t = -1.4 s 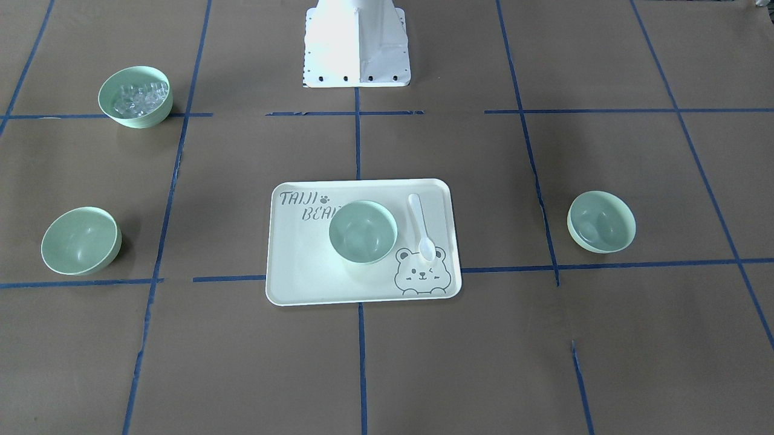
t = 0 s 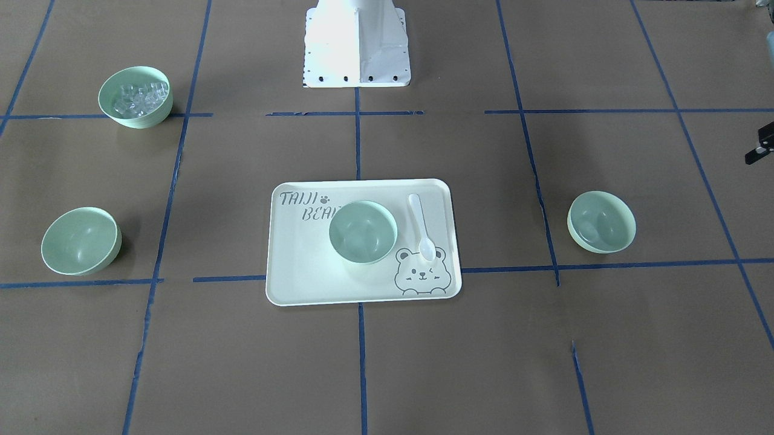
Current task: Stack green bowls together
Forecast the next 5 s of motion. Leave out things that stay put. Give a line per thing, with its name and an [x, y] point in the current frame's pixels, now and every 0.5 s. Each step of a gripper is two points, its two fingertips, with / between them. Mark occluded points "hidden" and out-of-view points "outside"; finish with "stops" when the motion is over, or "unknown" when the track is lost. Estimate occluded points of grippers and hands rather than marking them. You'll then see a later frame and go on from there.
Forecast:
small green bowl: [601, 221] [601, 221] [601, 221] [601, 221] [597, 220] [564, 220] [441, 227] [373, 222] [367, 223] stops
robot's left gripper: outside/[748, 162] [696, 204]/[656, 193] [669, 226]/[632, 220] [647, 226]/[616, 221] [623, 226]/[619, 225] [590, 233]/[588, 233] [465, 222]/[463, 223] [405, 216]/[403, 216] [397, 217]/[395, 217] [394, 220]/[391, 220] [414, 217]/[384, 222]

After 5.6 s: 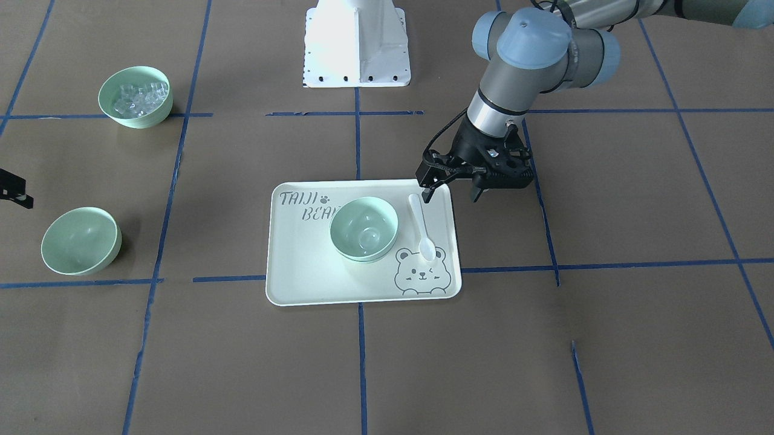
green bowl: [81, 240] [81, 240] [86, 239] [118, 233] [212, 222] [281, 216] [350, 210] [362, 213] [363, 218] stops
robot's left gripper: [476, 197]/[432, 196] [479, 196]/[435, 195] [480, 196]/[436, 196] [509, 200]/[464, 198] [611, 200]/[563, 193] [660, 200]/[611, 191] [662, 199]/[612, 191] [662, 199]/[612, 191] [662, 199]/[612, 191] [662, 199]/[612, 191] [679, 198]/[628, 190]
robot's right gripper: [53, 218]/[6, 228] [71, 240]/[30, 247] [62, 246]/[47, 248] [88, 240]/[86, 240] [238, 215]/[236, 215] [329, 195]/[327, 195] [334, 206]/[332, 206] [334, 212]/[332, 212] [334, 215]/[332, 215] [338, 218]/[322, 215] [303, 222]/[263, 216]

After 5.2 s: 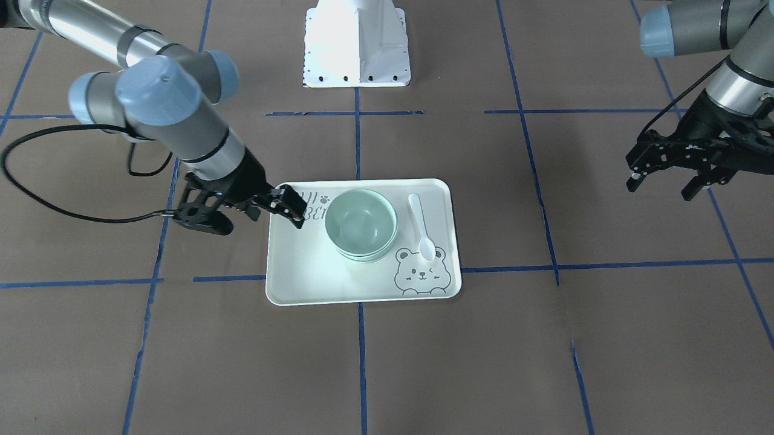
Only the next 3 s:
robot's left gripper: [712, 198]/[659, 187] outside outside outside outside outside outside
robot's right gripper: [250, 227]/[208, 223] [38, 237]/outside outside outside outside outside outside

